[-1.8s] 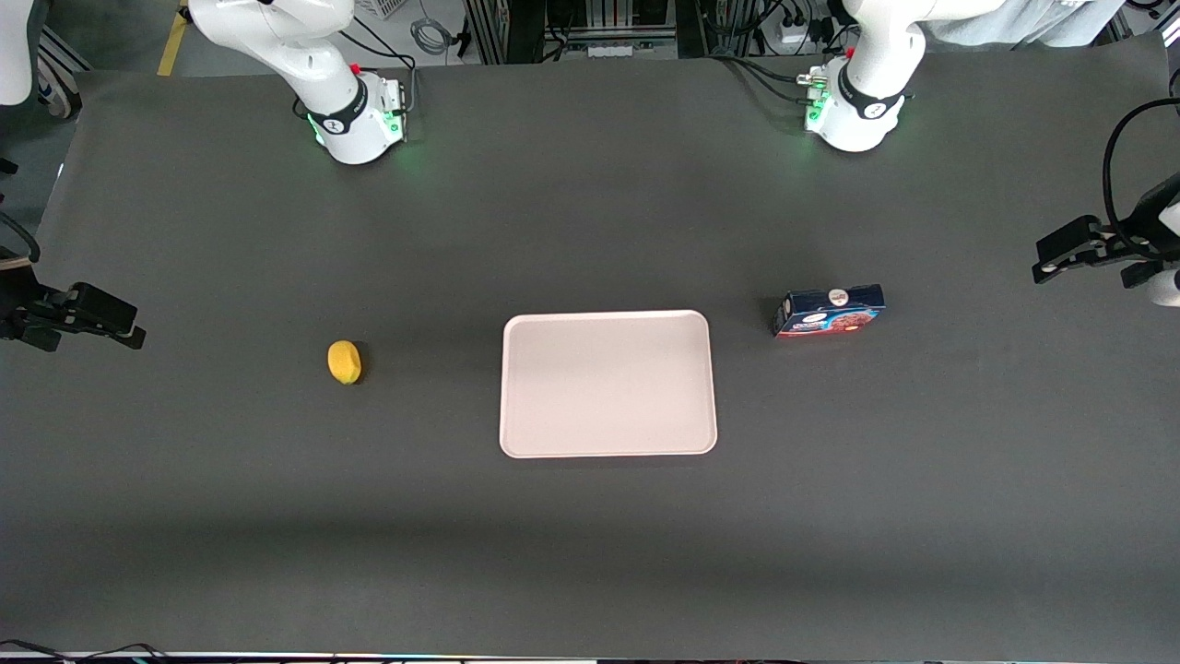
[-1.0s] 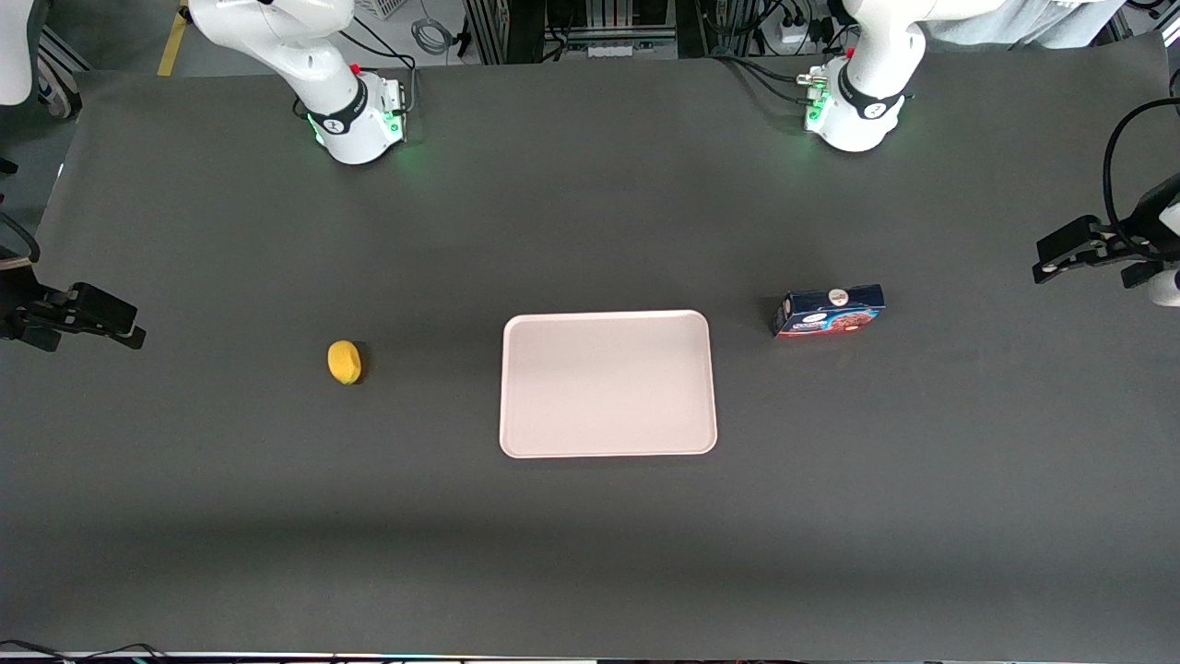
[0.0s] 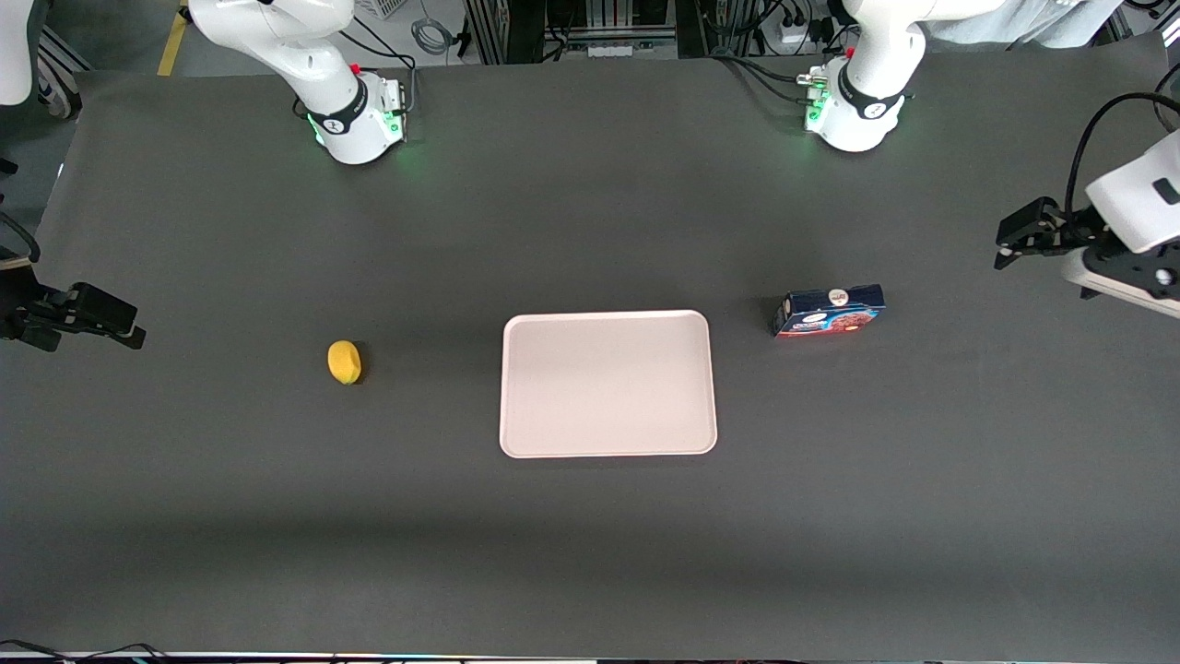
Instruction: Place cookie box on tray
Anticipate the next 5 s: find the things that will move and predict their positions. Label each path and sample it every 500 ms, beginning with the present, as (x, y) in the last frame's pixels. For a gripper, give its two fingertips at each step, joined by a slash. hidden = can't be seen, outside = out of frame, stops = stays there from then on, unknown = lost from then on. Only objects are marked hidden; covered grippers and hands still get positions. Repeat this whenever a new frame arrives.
right gripper: (996, 264)/(1001, 231) (950, 268)/(931, 234) (890, 275)/(869, 243) (860, 284)/(846, 254) (866, 300)/(851, 271) (858, 322)/(845, 291) (850, 329)/(838, 298) stops

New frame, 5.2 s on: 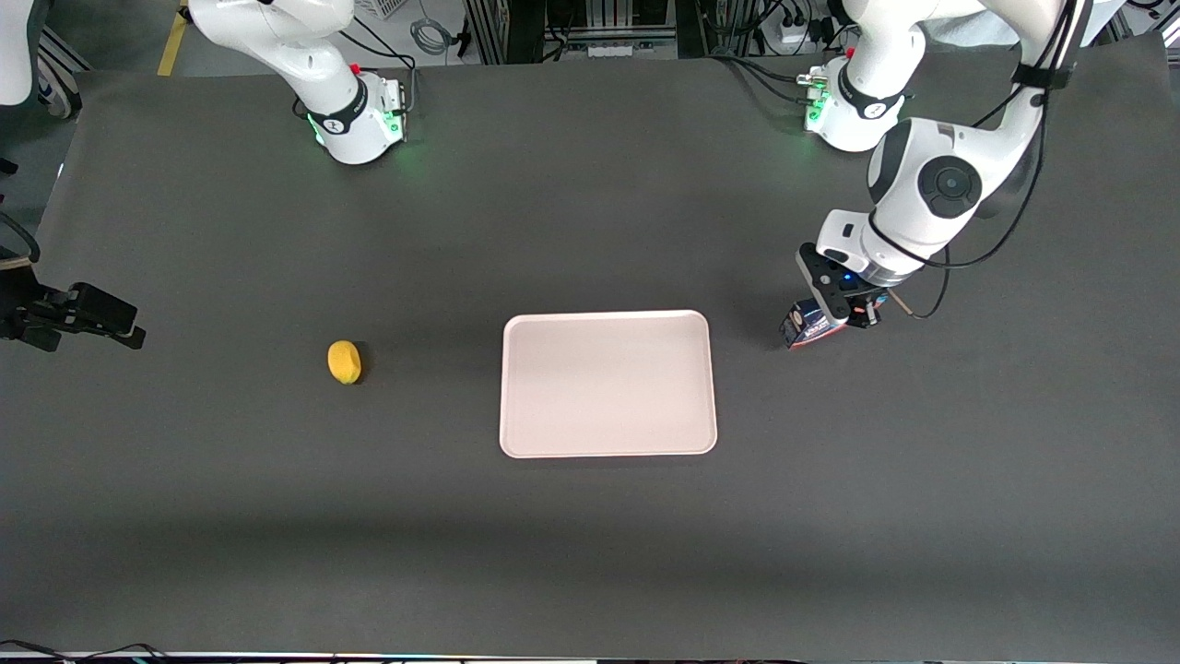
blue cookie box: (832, 312) (798, 312) (745, 312) (696, 328) (689, 351) (688, 359) stops
right gripper: (846, 321)/(832, 303) (815, 314)/(793, 299) (762, 310)/(736, 301) (712, 330)/(683, 326) (706, 355)/(676, 351) (704, 363)/(675, 359) (707, 366)/(678, 364) (707, 367)/(677, 365) (715, 367)/(667, 365) (722, 370)/(661, 365) (737, 369)/(689, 354)

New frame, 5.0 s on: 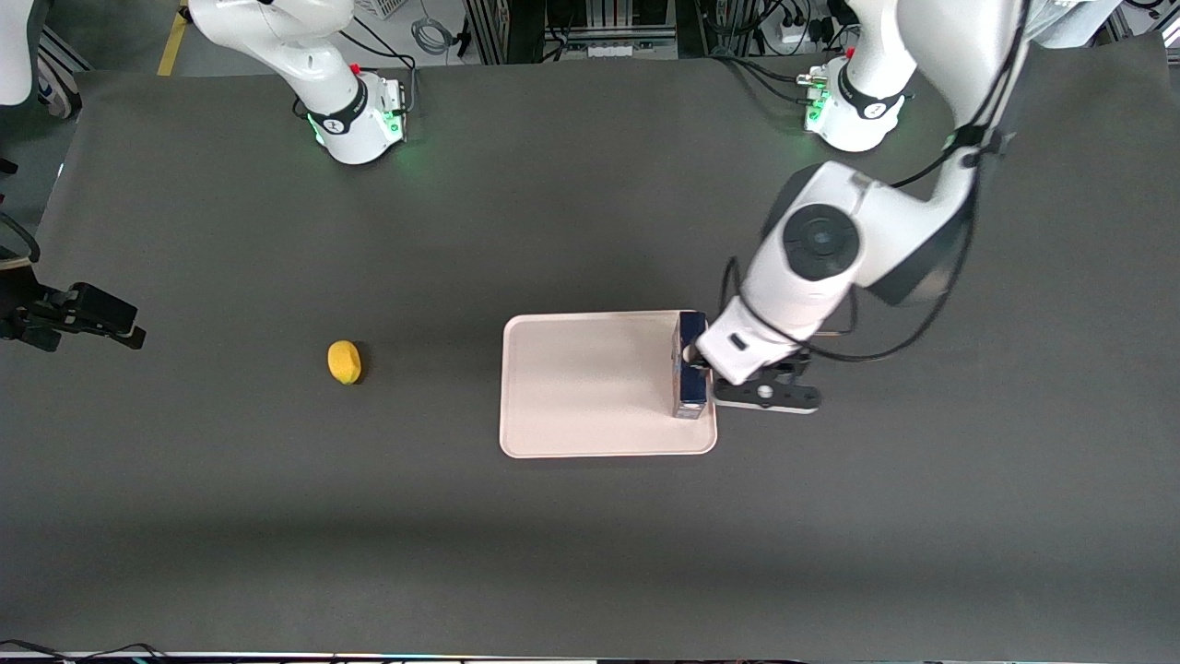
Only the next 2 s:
right gripper: (737, 369)/(690, 354) (852, 360)/(824, 343) (980, 336)/(977, 312) (994, 299)/(991, 275) (986, 293)/(983, 269)

